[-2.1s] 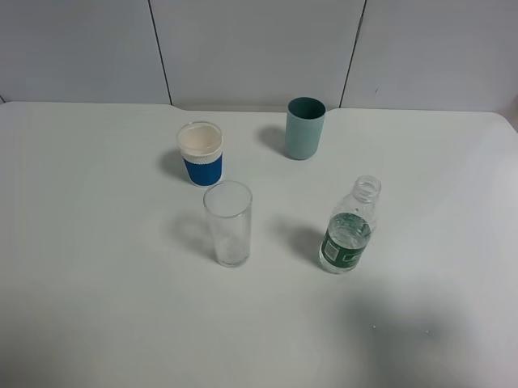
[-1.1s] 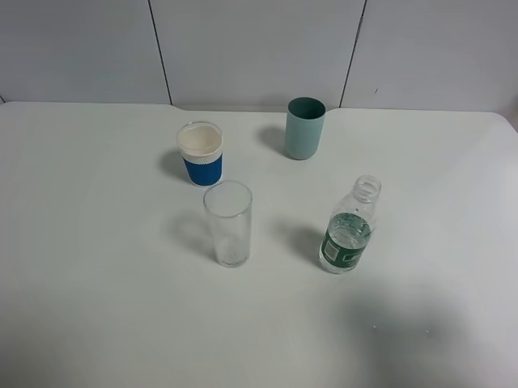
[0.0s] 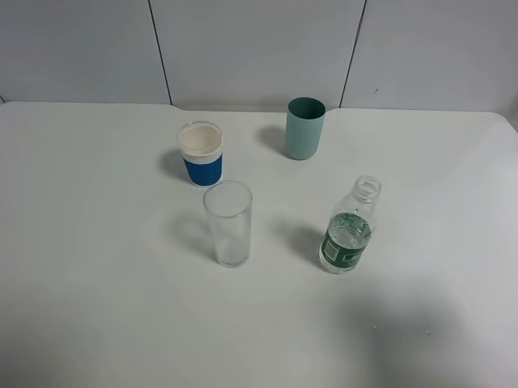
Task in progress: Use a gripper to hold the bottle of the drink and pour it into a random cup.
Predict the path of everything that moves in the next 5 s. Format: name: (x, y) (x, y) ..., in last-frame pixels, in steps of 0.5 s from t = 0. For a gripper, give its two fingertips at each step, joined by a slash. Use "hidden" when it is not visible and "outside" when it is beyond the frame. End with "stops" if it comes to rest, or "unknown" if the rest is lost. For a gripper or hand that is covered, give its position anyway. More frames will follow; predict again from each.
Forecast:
black gripper: outside outside outside (478, 186)/(516, 141) (469, 203)/(511, 156) (456, 230)/(500, 179) (438, 244)/(478, 186) (419, 262)/(453, 200) (411, 254)/(447, 197) (410, 225)/(454, 184) (395, 231)/(436, 192)

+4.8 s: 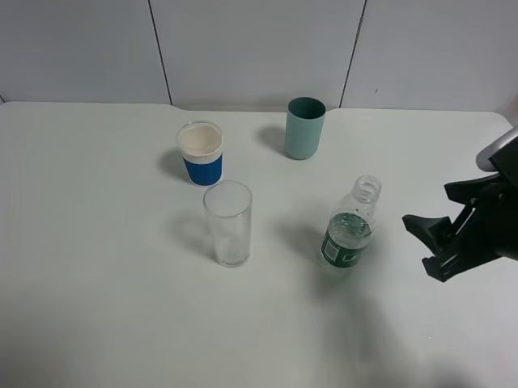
black gripper: (403, 217)/(444, 186) (380, 252)/(422, 202) (368, 262)/(414, 209) (358, 286)/(396, 223) (350, 257)/(390, 197) (341, 255)/(379, 198) (340, 266)/(371, 207) (331, 264)/(366, 205) (328, 256)/(364, 201) stops

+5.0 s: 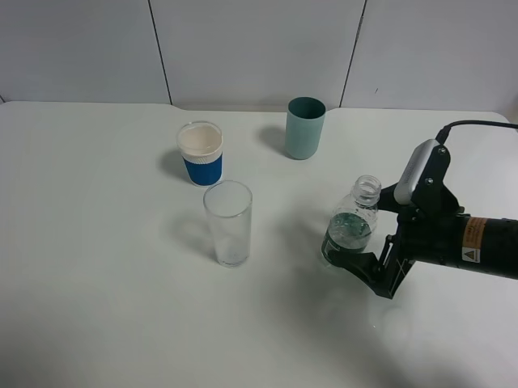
clear plastic bottle with green label: (350, 227) (350, 227) (350, 227) (348, 223) (353, 203) (364, 179) (358, 148) (342, 127) (328, 119) (286, 123) (263, 124)
black gripper: (328, 254)/(363, 200) (327, 258)/(360, 202) (324, 263)/(350, 209) (318, 251)/(342, 203) (327, 226)/(344, 193) (335, 201)/(355, 169) (328, 173)/(348, 141) (315, 154)/(336, 123) (311, 147)/(331, 117) (273, 151)/(293, 118) (255, 148)/(273, 115)

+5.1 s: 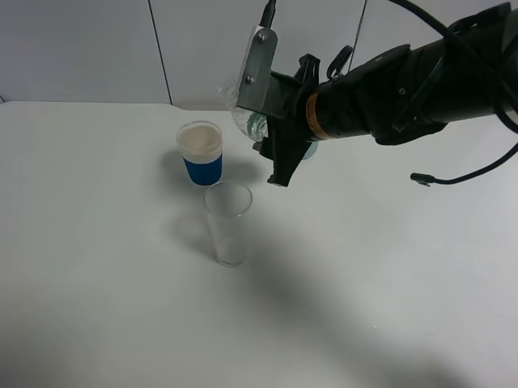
clear plastic bottle with green label: (261, 124) (263, 124) (259, 128) (257, 128) (258, 126) (259, 125) (254, 129) (249, 136) (249, 136) (247, 131) (244, 126)
black gripper: (253, 147)/(270, 114) (262, 146)/(266, 108) (257, 151)/(260, 108) (260, 148)/(252, 99) (264, 145)/(251, 98) (268, 141)/(251, 97) (265, 144)/(245, 99) (262, 148)/(236, 109) (264, 146)/(236, 108) (262, 141)/(232, 104) (260, 135)/(228, 100)

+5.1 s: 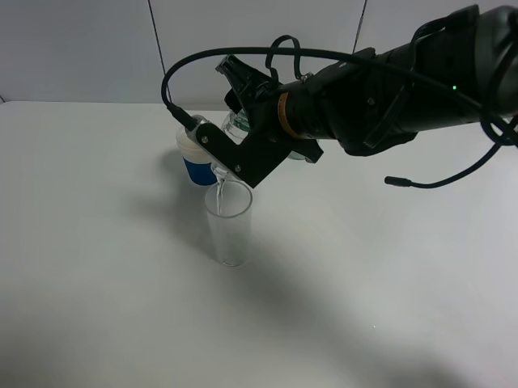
black gripper: (260, 133)/(227, 99) (261, 132)/(226, 100) (262, 131)/(226, 101) (263, 130)/(226, 101) (263, 130)/(225, 102) (264, 129)/(225, 103) (264, 127)/(225, 103) (265, 126)/(225, 104) (265, 124)/(224, 105) stops

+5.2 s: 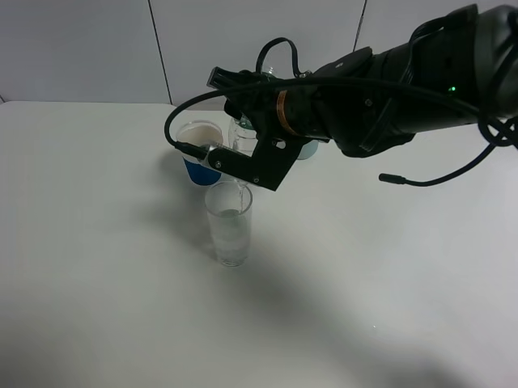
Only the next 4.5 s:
clear plastic bottle with green label: (248, 124) (247, 124) (246, 125) (242, 122) (231, 105) (232, 106) (232, 107) (228, 109) (224, 99) (235, 61)
black gripper: (268, 120)/(224, 105) (266, 120)/(222, 106) (265, 120)/(221, 106) (262, 117)/(217, 103) (251, 101)/(203, 87) (253, 98)/(204, 90) (253, 96)/(202, 94) (249, 98)/(198, 96) (237, 111)/(203, 77) (226, 89)/(238, 50)

